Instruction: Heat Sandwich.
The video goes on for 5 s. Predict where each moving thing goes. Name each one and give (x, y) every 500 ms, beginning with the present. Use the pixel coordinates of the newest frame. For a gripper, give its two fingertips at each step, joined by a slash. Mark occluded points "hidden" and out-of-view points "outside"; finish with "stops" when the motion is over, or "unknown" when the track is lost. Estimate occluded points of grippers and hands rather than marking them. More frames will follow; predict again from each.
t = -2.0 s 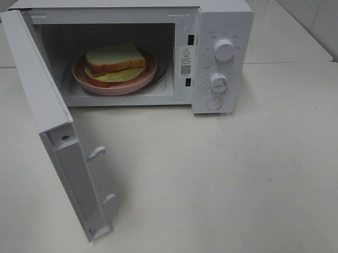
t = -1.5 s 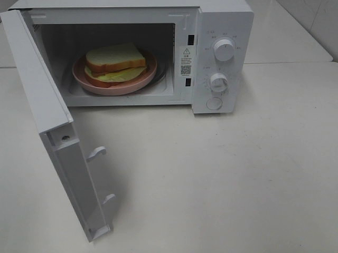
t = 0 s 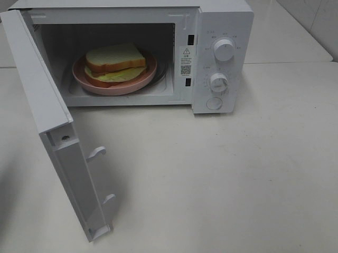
white microwave door: (55, 121) (55, 121) (61, 118) (92, 97) (109, 71) (109, 67) (109, 65) stops
left gripper: outside outside (14, 76)/(16, 79) (51, 74)/(53, 77) (87, 66)/(89, 69) (123, 56)/(126, 59) (156, 53)/(160, 55) (170, 51)/(174, 53) (168, 50)/(172, 53) (156, 52)/(160, 54) (172, 91)/(176, 94)

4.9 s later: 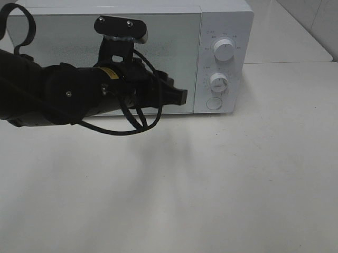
left gripper: (169, 80)/(173, 82) (183, 136)/(186, 139) (123, 161)/(125, 163) (53, 157)/(55, 160) outside outside outside outside outside outside outside

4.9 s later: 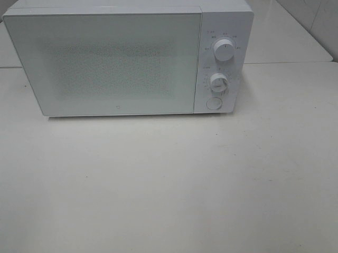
right gripper: outside outside outside outside outside (300, 66)/(303, 60) (274, 70)/(278, 65) (246, 88)/(251, 84) (232, 95)/(243, 97) (228, 92)/(243, 93) (219, 91)/(239, 91)

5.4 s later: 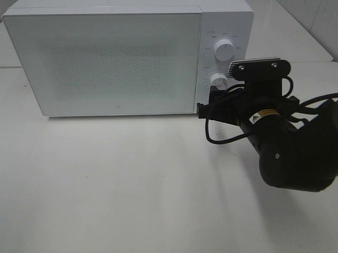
right gripper: (212, 90)/(235, 90) (203, 85)/(232, 85) (204, 83)/(230, 83) (209, 83)/(228, 83) (209, 82)/(228, 84) (211, 77)/(226, 88) (216, 74)/(222, 92) (219, 73)/(218, 92) (220, 73)/(217, 92) (220, 73)/(217, 92) (221, 69)/(213, 101)

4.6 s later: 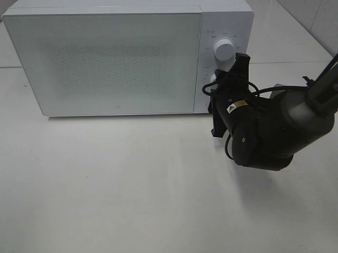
right gripper: (220, 73)/(217, 92) (222, 68)/(212, 104) (223, 65)/(213, 106) (222, 74)/(218, 112) (221, 89)/(215, 122) (217, 116)/(212, 137) (238, 153)/(239, 161) (290, 174)/(292, 182) outside outside outside

